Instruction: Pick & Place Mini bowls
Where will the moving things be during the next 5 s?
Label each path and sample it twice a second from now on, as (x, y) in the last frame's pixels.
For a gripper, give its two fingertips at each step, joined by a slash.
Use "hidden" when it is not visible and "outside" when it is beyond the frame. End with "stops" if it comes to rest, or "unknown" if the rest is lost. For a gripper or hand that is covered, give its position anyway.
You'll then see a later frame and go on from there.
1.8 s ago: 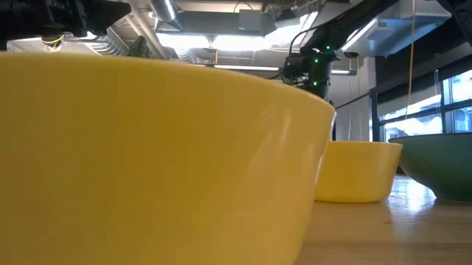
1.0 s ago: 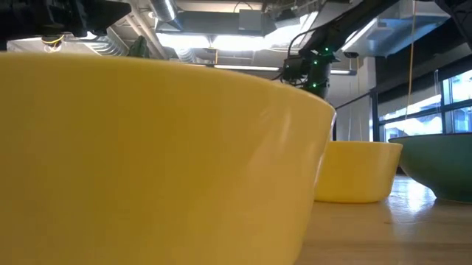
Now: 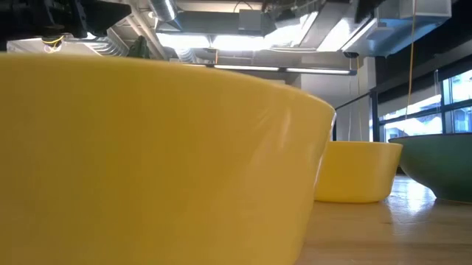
robot's right gripper: (363, 16)/(363, 16) (394, 63)/(395, 63) (399, 82)/(399, 82) (383, 96)/(383, 96) (376, 97)/(376, 97) (376, 98)/(376, 98) (377, 99)/(377, 99) (411, 101)/(411, 101) (388, 70)/(388, 70) (343, 14)/(341, 17) (266, 41)/(263, 48)

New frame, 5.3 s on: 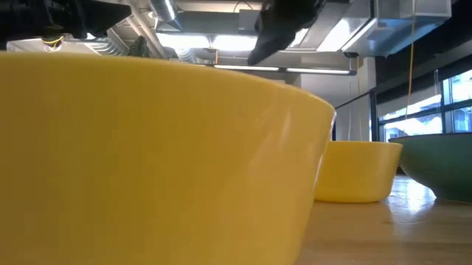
small yellow bowl: (351, 172) (351, 172) (351, 172) (349, 169) (347, 167) (351, 169) (356, 172) (345, 170) (319, 127) (296, 29) (280, 11)
robot's right gripper: (246, 45)/(243, 53) (312, 76)/(295, 92) (305, 87)/(291, 97) (322, 121)/(306, 127) (322, 130)/(306, 134) (297, 84)/(284, 96) (330, 102)/(311, 113) (325, 156)/(309, 156) (300, 91)/(299, 91) outside outside

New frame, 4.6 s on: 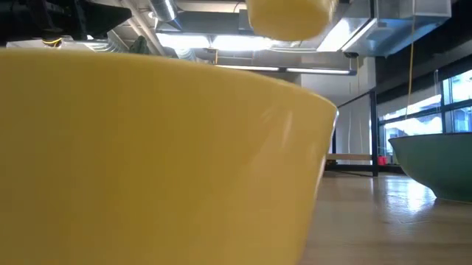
small yellow bowl: (291, 10) (277, 11) (269, 34) hidden hidden hidden hidden hidden hidden hidden hidden
robot's right gripper: outside outside (264, 20)/(264, 20) (268, 69)/(268, 69) (269, 111)/(269, 111) (268, 123)/(268, 123) (266, 125)/(266, 125) (265, 125)/(265, 125) (271, 122)/(272, 122) (271, 47)/(271, 49) outside

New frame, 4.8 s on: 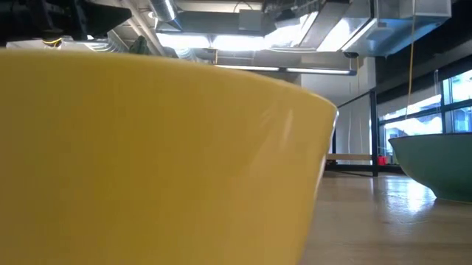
robot's left gripper: (130, 13)/(130, 13) (129, 12)/(129, 12) (129, 10)/(129, 10) (129, 8)/(128, 7) (128, 3)/(128, 3) (128, 7)/(128, 7) (128, 10)/(128, 10) outside (144, 11)/(144, 10) (72, 48)/(71, 48) (55, 63)/(50, 59)
robot's right gripper: outside outside outside outside outside outside outside (387, 3)/(387, 4) (381, 18)/(381, 18) stops

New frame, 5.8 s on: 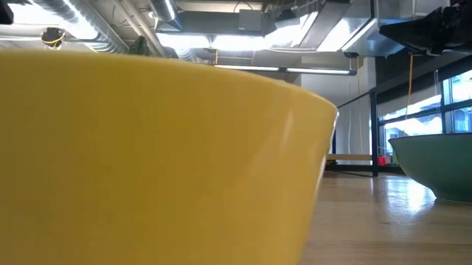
robot's left gripper: outside outside outside outside outside outside (23, 70)/(15, 70) (32, 59)/outside (18, 96)/outside (24, 129)/outside (23, 149)/outside

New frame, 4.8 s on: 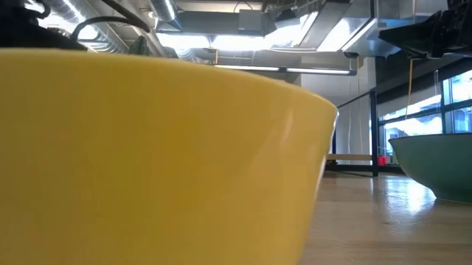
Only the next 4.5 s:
robot's left gripper: (27, 141)/outside (16, 154)/outside outside outside outside (234, 14)/(234, 14) (230, 76)/(230, 76) (228, 96)/(228, 96) (226, 108)/(226, 108) (226, 116)/(226, 116)

